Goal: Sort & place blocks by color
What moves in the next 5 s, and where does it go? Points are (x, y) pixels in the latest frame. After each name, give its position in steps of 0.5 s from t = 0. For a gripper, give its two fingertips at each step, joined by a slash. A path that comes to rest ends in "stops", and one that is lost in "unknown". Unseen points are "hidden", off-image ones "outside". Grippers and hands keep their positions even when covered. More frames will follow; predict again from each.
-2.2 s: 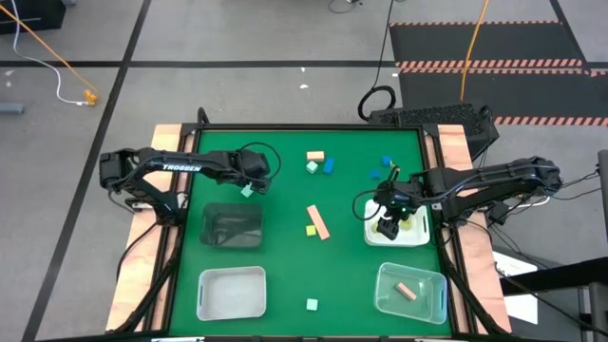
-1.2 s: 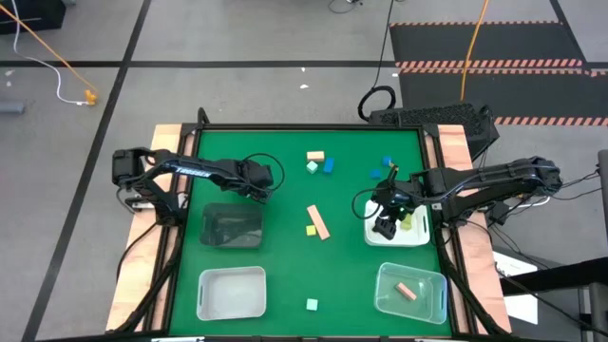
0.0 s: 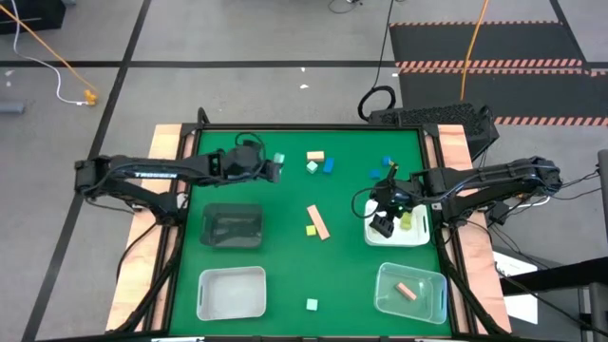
mint rectangular block: (277, 161) (294, 161) (288, 197) (274, 231) hidden hidden (230, 219) (233, 216) stops
robot's left gripper: (278, 162)/(283, 163) (294, 159)/(296, 162) (297, 177)/(298, 180) (272, 233)/(275, 235) (246, 235)/(252, 237) (232, 219)/(239, 222) (230, 213)/(242, 218) (229, 214)/(246, 219) (257, 204)/(267, 208) (254, 167)/(259, 170) (247, 153)/(252, 157)
robot's right gripper: (369, 226)/(376, 212) (361, 220)/(367, 207) (357, 215)/(363, 202) (354, 199)/(362, 184) (361, 177)/(373, 164) (373, 172)/(385, 161) (371, 182)/(383, 173) (369, 181)/(377, 166) (370, 180)/(377, 166) (371, 180)/(378, 166) (368, 173)/(378, 163)

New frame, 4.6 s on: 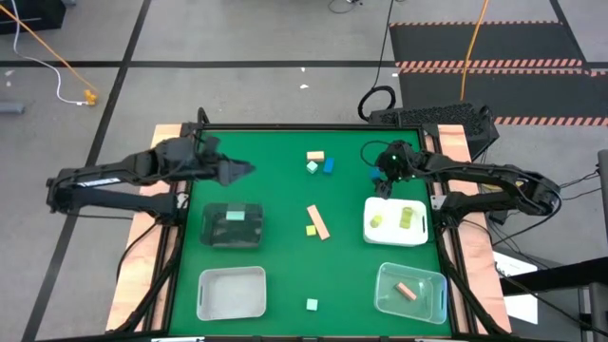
blue half-round block: hidden hidden hidden hidden hidden hidden (337, 159) (327, 162) (323, 170) (324, 184) (323, 187)
robot's left gripper: (251, 163)/(255, 167) (246, 149)/(251, 153) (239, 132)/(246, 137) (236, 116)/(242, 122) (227, 101)/(236, 108) (249, 110)/(259, 118) (285, 134)/(288, 150) (296, 138)/(298, 155) (317, 159)/(316, 178) (331, 179)/(328, 195) (330, 185)/(329, 192)
robot's right gripper: (371, 180)/(378, 167) (368, 166)/(380, 160) (377, 159)/(391, 159) (378, 162)/(391, 162) (381, 162)/(386, 162) (353, 136)/(356, 138) (336, 157)/(337, 158) (325, 161)/(325, 161) (324, 172)/(323, 172) (323, 188)/(322, 187) (325, 189)/(324, 189)

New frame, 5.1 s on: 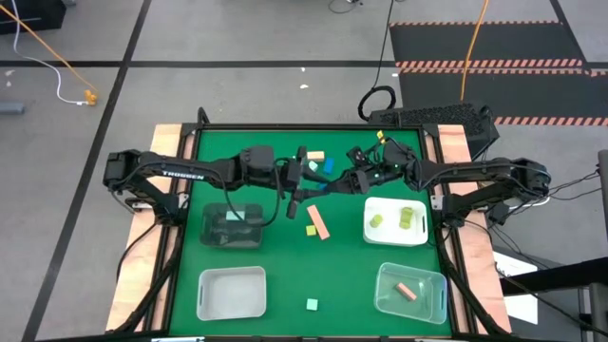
blue half-round block: (323, 187) (324, 185) (325, 188) (324, 190) (296, 210) (252, 255) (229, 276) hidden (243, 283) stops
robot's left gripper: (330, 184)/(329, 193) (331, 176)/(329, 194) (330, 184)/(330, 190) (328, 188)/(327, 194) (294, 195)/(294, 201) (250, 258)/(250, 263) (225, 282)/(226, 287) (229, 280)/(231, 290) (233, 276)/(234, 289) (252, 230)/(255, 243) (259, 203)/(263, 216)
robot's right gripper: (326, 189)/(324, 188) (328, 189)/(326, 189) (328, 190)/(326, 189) (335, 177)/(331, 174) (350, 173)/(352, 168) (368, 178)/(376, 168) (370, 179)/(379, 169) (373, 189)/(382, 179) (367, 184)/(376, 174) (370, 181)/(376, 167) (368, 180)/(375, 167)

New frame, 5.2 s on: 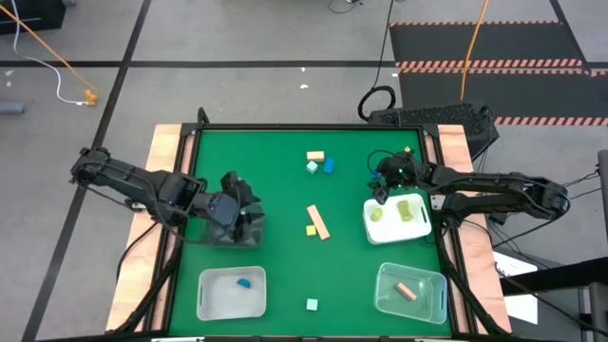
mint cube: (312, 167) (312, 167) (312, 167) (312, 167) (312, 167) (312, 167) (312, 167) (311, 167) (310, 154) (316, 141) (318, 152)
robot's left gripper: (261, 201)/(265, 214) (263, 185)/(266, 198) (260, 147)/(266, 159) (253, 123)/(262, 132) (247, 121)/(256, 129) (240, 121)/(250, 129) (239, 123)/(248, 131) (239, 123)/(248, 131) (243, 134)/(252, 142) (276, 139)/(281, 145) (301, 148)/(306, 150)
robot's right gripper: (366, 183)/(373, 171) (356, 159)/(365, 151) (351, 157)/(361, 149) (330, 156)/(340, 147) (314, 161)/(325, 154) (304, 169)/(315, 160) (302, 170)/(312, 162) (306, 167)/(310, 164) (301, 156)/(305, 153) (314, 136)/(317, 130) (313, 156)/(315, 148)

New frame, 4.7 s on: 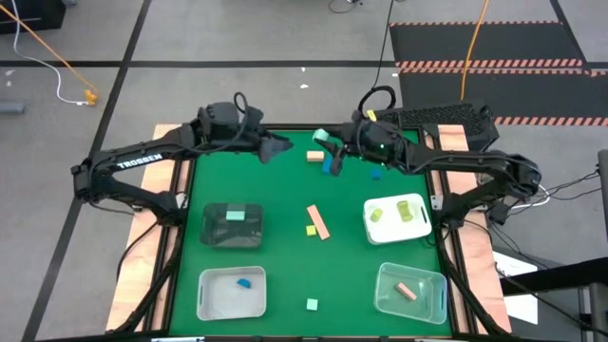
mint cube: (320, 137) (316, 162) (316, 163) (317, 171) (318, 172) (317, 169) (317, 168) (319, 166) (326, 160) (325, 162) hidden
robot's left gripper: (289, 139)/(293, 144) (307, 157)/(313, 158) (313, 165)/(320, 167) (318, 168)/(324, 169) (318, 171)/(324, 171) (319, 174)/(325, 174) (319, 171)/(323, 171) (319, 170)/(323, 170) (331, 157)/(331, 159) (331, 164)/(328, 171) (323, 180)/(323, 183)
robot's right gripper: (316, 139)/(319, 132) (312, 166)/(314, 158) (312, 170)/(313, 162) (312, 175)/(313, 167) (314, 174)/(315, 166) (314, 170)/(315, 163) (313, 173)/(314, 165) (319, 180)/(321, 164) (342, 176)/(347, 162) (347, 181)/(353, 168) (342, 182)/(347, 169)

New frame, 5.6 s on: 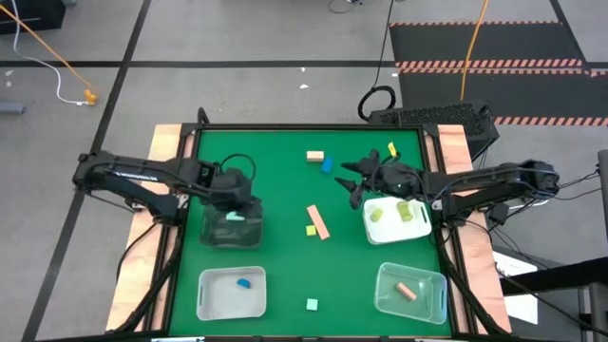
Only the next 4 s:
robot's left gripper: (242, 209)/(250, 211) (228, 212)/(237, 214) (236, 221)/(246, 223) (239, 226)/(243, 226) (253, 221)/(261, 223) (270, 200)/(278, 204) (270, 198)/(279, 202) (270, 197)/(278, 201) (271, 192)/(280, 196)
robot's right gripper: (335, 177)/(340, 165) (337, 173)/(343, 162) (358, 172)/(366, 164) (365, 177)/(372, 168) (370, 170)/(378, 159) (376, 172)/(379, 159) (372, 178)/(375, 165) (372, 180)/(373, 171) (369, 170)/(371, 165)

